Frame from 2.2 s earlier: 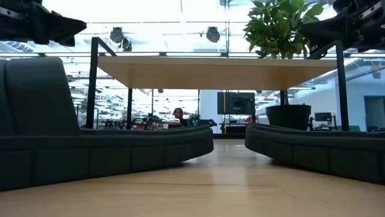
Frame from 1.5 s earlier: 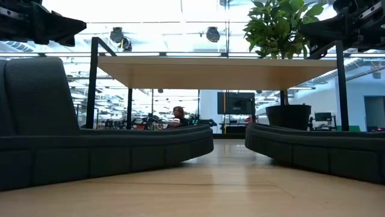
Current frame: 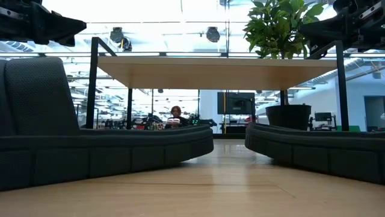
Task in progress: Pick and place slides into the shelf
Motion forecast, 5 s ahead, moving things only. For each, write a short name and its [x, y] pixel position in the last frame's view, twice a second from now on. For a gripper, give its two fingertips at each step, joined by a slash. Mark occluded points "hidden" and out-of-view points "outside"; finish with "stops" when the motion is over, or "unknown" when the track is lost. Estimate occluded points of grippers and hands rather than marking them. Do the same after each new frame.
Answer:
robot's left gripper: [86, 27]/[84, 26] [86, 27]/[84, 26] [86, 27]/[84, 26] [86, 27]/[84, 26] [86, 27]/[84, 26] [86, 27]/[84, 26] [87, 18]/[85, 17] [84, 2]/[82, 0] [82, 14]/[79, 12] outside outside

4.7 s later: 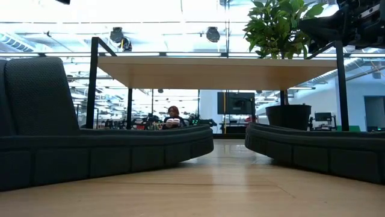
black slide sandal: hidden hidden hidden hidden hidden hidden hidden [33, 65] [68, 4] [99, 11] [129, 18]
robot's left gripper: outside [62, 14]/[59, 12] [22, 68]/[20, 65] [21, 87]/[6, 61] [19, 119]/outside [13, 137]/outside outside [17, 52]/[16, 52] outside outside [147, 13]/[147, 13]

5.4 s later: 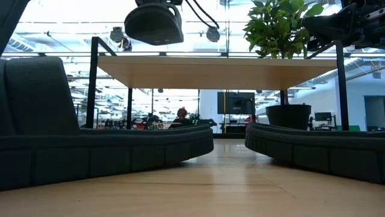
black slide sandal: [154, 24] [154, 39] [153, 45] stops
robot's left gripper: [157, 13]/[157, 13] [157, 30]/[157, 29] [158, 36]/[158, 36] [162, 44]/[162, 42] [167, 61]/[162, 47] [171, 56]/[162, 32] [152, 6]/outside outside outside [97, 5]/[97, 5] [95, 22]/[95, 22]
robot's right gripper: [303, 21]/[303, 21] [304, 18]/[304, 18] [304, 18]/[304, 18] [304, 18]/[304, 18] [304, 18]/[304, 18] [304, 18]/[304, 18] [304, 17]/[304, 17] [304, 17]/[304, 17] [304, 13]/[304, 13] [312, 4]/[312, 4] [316, 5]/[316, 5]

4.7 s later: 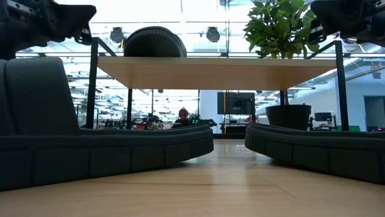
black slide sandal: hidden hidden hidden hidden hidden hidden hidden [384, 124] [383, 83] [366, 32] [320, 1]
robot's left gripper: [95, 10]/[95, 10] [95, 24]/[95, 24] [95, 25]/[95, 25] [95, 29]/[95, 28] [95, 32]/[95, 31] [95, 32]/[95, 31] [95, 32]/[95, 32] stops
robot's right gripper: [313, 4]/[313, 4] outside [366, 20]/[357, 35] outside/[384, 78] outside outside outside outside outside outside outside

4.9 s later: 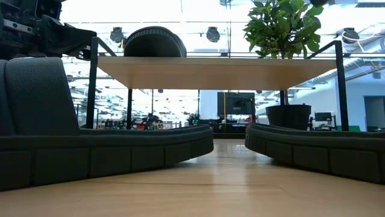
black slide sandal: [320, 1] hidden [266, 1] [259, 16] [248, 33] [244, 39] [245, 42] [242, 47] [241, 48] [247, 47] [248, 46]
robot's left gripper: [95, 35]/[94, 35] [95, 36]/[94, 36] [94, 39]/[94, 39] [94, 40]/[94, 39] [94, 40]/[94, 40] [94, 42]/[94, 42] [94, 43]/[94, 42] [93, 47]/[93, 47] stops
robot's right gripper: outside outside outside outside [246, 29]/[246, 29] [244, 29]/[244, 30] [241, 41]/[241, 42] [236, 41]/[233, 46] [238, 46]/[231, 55] [242, 26]/[235, 37] [230, 41]/[228, 45]

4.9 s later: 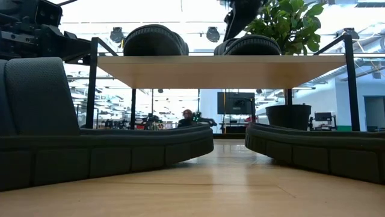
robot's left gripper: [93, 46]/[93, 46] [93, 47]/[93, 47] [93, 47]/[93, 47] [93, 47]/[93, 47] [94, 44]/[93, 44] [98, 47]/[98, 47] [99, 52]/[99, 52] stops
robot's right gripper: [229, 38]/[226, 43] [241, 59]/[239, 61] [248, 48]/[245, 51] [246, 50]/[244, 52] outside outside outside [355, 31]/[355, 31] [343, 44]/[343, 44] [337, 45]/[337, 45] [334, 47]/[334, 47]

